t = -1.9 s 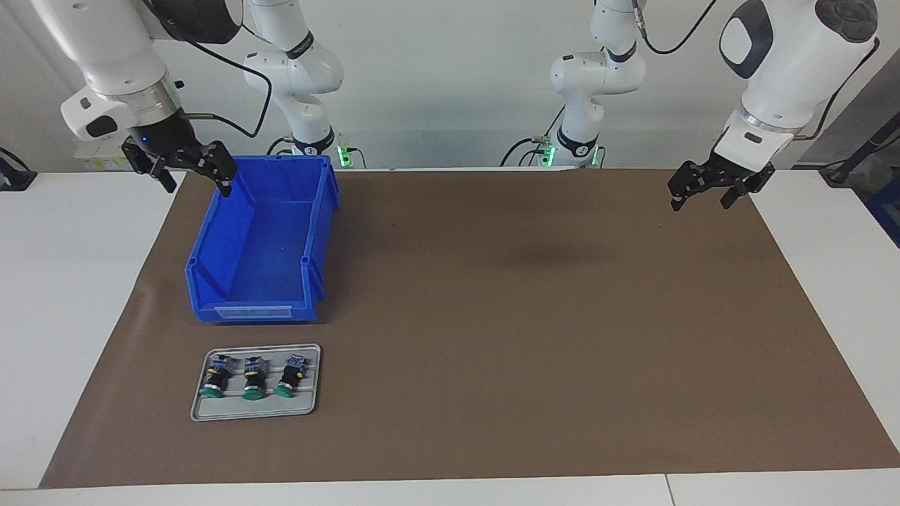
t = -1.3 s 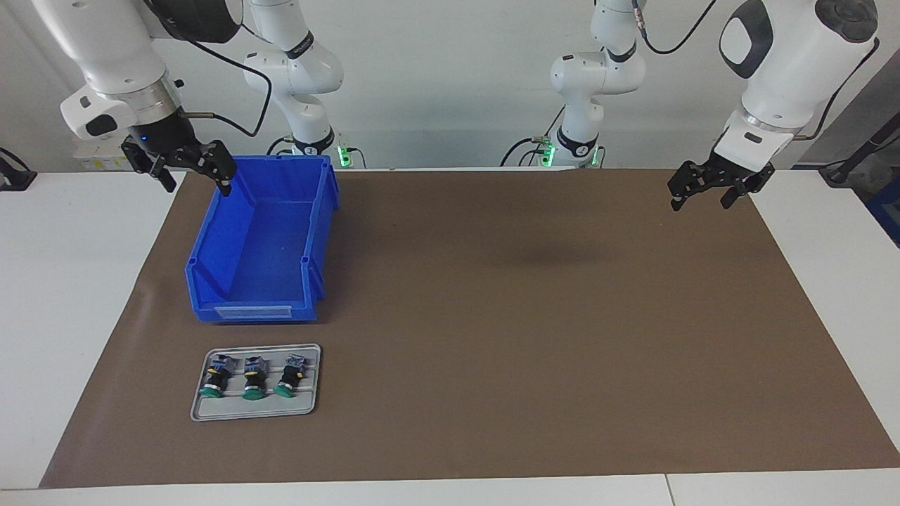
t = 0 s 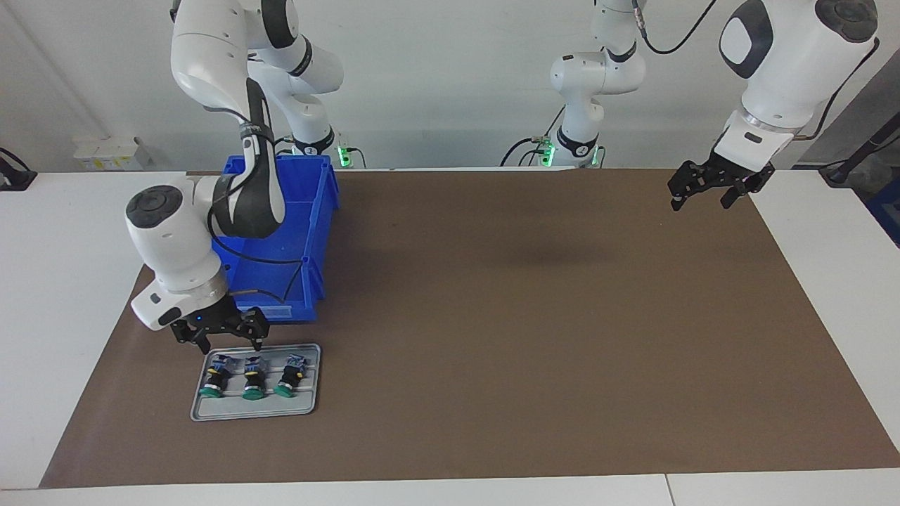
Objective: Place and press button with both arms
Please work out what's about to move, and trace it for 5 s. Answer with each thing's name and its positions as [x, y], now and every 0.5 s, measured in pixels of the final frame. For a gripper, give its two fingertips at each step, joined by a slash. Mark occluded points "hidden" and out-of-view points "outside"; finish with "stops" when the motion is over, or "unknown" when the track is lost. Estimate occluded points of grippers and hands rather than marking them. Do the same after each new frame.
green push button: [255, 378] [255, 378] [261, 370] [267, 362] [324, 341] [419, 303] [484, 294] stops
robot's left gripper: [678, 206]/[725, 203] [678, 206]/[725, 203] [678, 206]/[725, 203] [678, 206]/[725, 203] [678, 206]/[725, 203] [678, 206]/[725, 203] [671, 206]/[719, 204] [647, 204]/[696, 207] [598, 221]/[646, 236] [550, 249]/[587, 277] [506, 257]/[527, 287]
robot's right gripper: [210, 354]/[258, 351] [229, 366]/[271, 362] [240, 374]/[256, 372] [232, 357]/[248, 361] [336, 326]/[343, 337] [436, 291]/[440, 303] [491, 289]/[493, 299] [490, 293]/[492, 304] [461, 295]/[473, 324] [361, 290]/[386, 316] [262, 251]/[303, 267]

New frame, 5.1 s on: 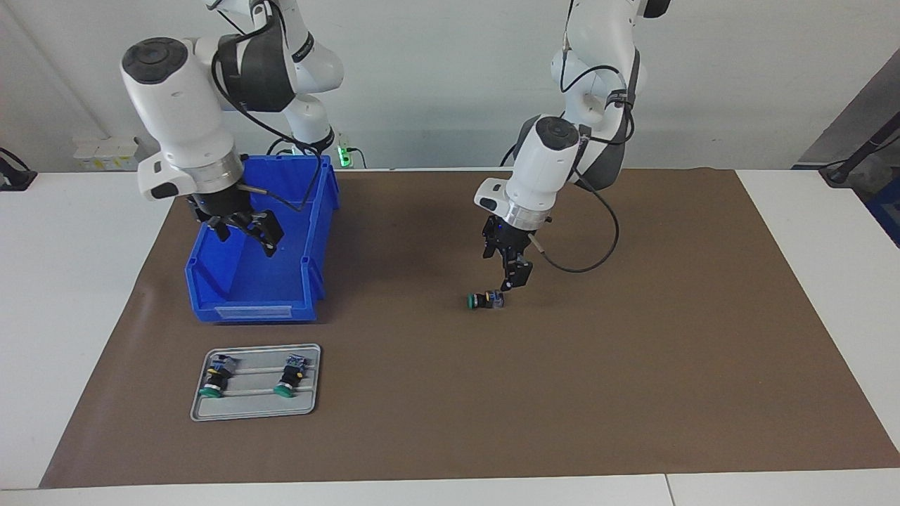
green push button: [485, 301] [485, 301] [485, 301] [485, 301] [484, 302] [484, 301] [485, 300] [492, 301] [507, 304] [521, 308] [544, 296]
robot's left gripper: [492, 257]/[510, 288] [464, 270]/[479, 300] [465, 280]/[479, 307] [462, 285]/[476, 311] [463, 288]/[477, 313] [461, 289]/[473, 312] [463, 295]/[470, 308] [468, 298]/[475, 310] [481, 309]/[490, 322] [500, 308]/[511, 323] [527, 292]/[536, 307]
robot's right gripper: [233, 239]/[275, 254] [182, 204]/[229, 215] [180, 177]/[230, 185] [184, 178]/[234, 187] stops

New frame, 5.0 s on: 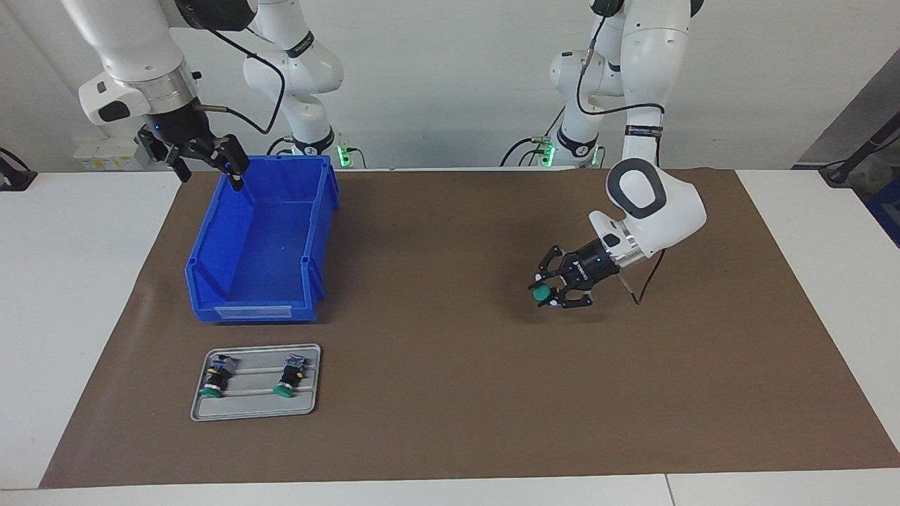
green push button: [544, 297] [543, 282] [541, 278] [537, 271] [533, 266] [533, 265] [528, 261] [519, 257] [513, 262] [504, 271] [494, 277]
robot's left gripper: [526, 293]/[535, 308] [530, 277]/[538, 292] [527, 270]/[535, 284] [526, 266]/[533, 281] [521, 259]/[528, 275] [520, 256]/[527, 272] [515, 252]/[522, 269] [501, 241]/[506, 257] [498, 237]/[502, 253] [490, 259]/[493, 274] [479, 257]/[482, 274]

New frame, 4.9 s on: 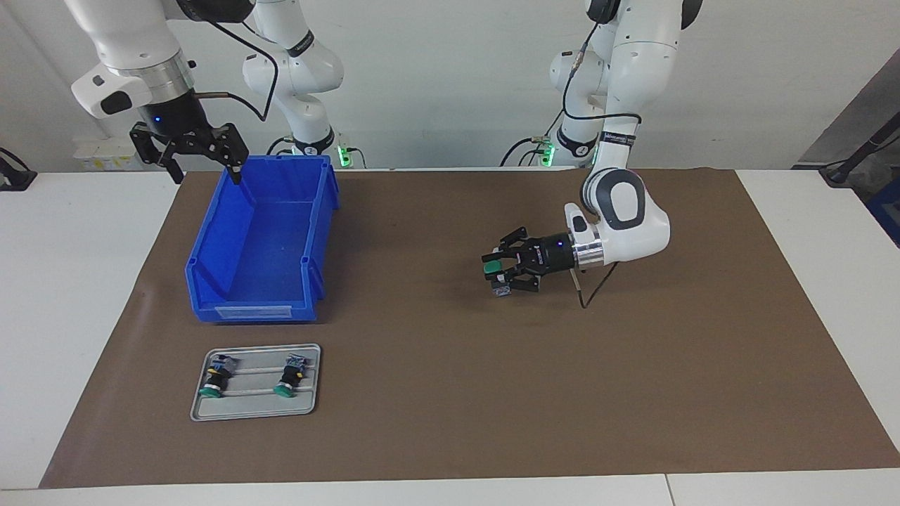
green push button: [496, 277] [485, 277] [486, 280] [482, 295] [478, 295] [474, 290] [472, 285] stops
robot's left gripper: [480, 258]/[482, 275] [475, 262]/[476, 278] [476, 266]/[477, 283] [472, 280]/[473, 297] [466, 282]/[467, 298] [464, 273]/[464, 289] [462, 264]/[461, 279] stops

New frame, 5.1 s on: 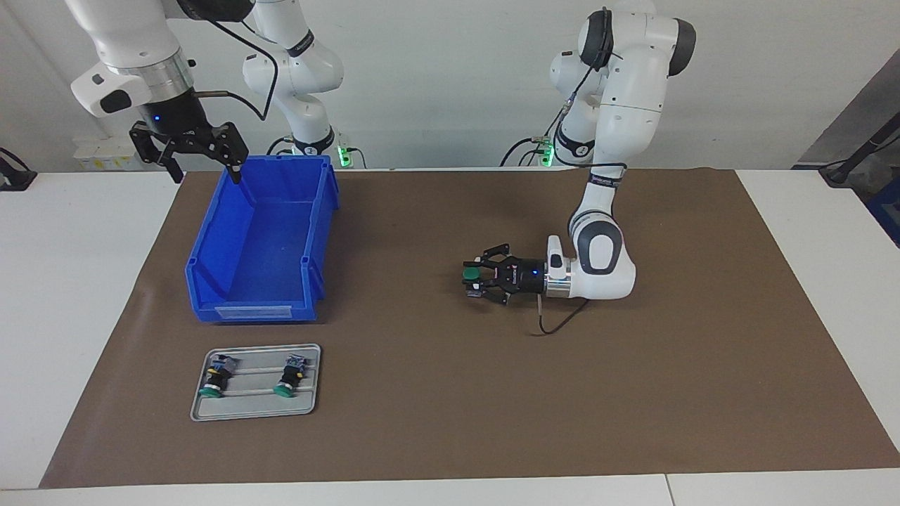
robot's left gripper: [464, 266]/[463, 282] [465, 267]/[465, 283] [471, 275]/[472, 295] [484, 273]/[487, 311] [514, 272]/[519, 312] [539, 254]/[549, 297] [568, 244]/[587, 285] [570, 247]/[604, 278] [570, 247]/[604, 278] [567, 248]/[602, 276] [552, 260]/[593, 279]

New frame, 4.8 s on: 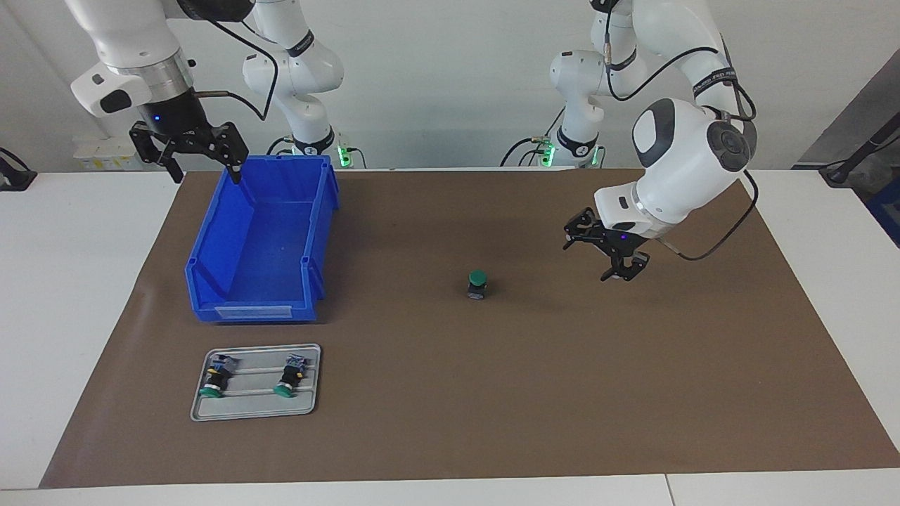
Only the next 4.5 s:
robot's left gripper: [567, 248]/[602, 276] [541, 259]/[583, 277] [509, 256]/[547, 269] [495, 255]/[497, 256] [486, 263]/[486, 263] [477, 277]/[478, 277] [477, 279]/[478, 279] [477, 281]/[477, 281] [488, 278]/[488, 278] [582, 261]/[586, 261]
robot's right gripper: [181, 179]/[235, 180] [181, 179]/[235, 180] [181, 179]/[235, 180] [181, 179]/[235, 180] [181, 179]/[235, 180] [182, 179]/[236, 180] [199, 185]/[252, 186] [242, 206]/[291, 208] [267, 210]/[314, 212] [366, 253]/[408, 259]

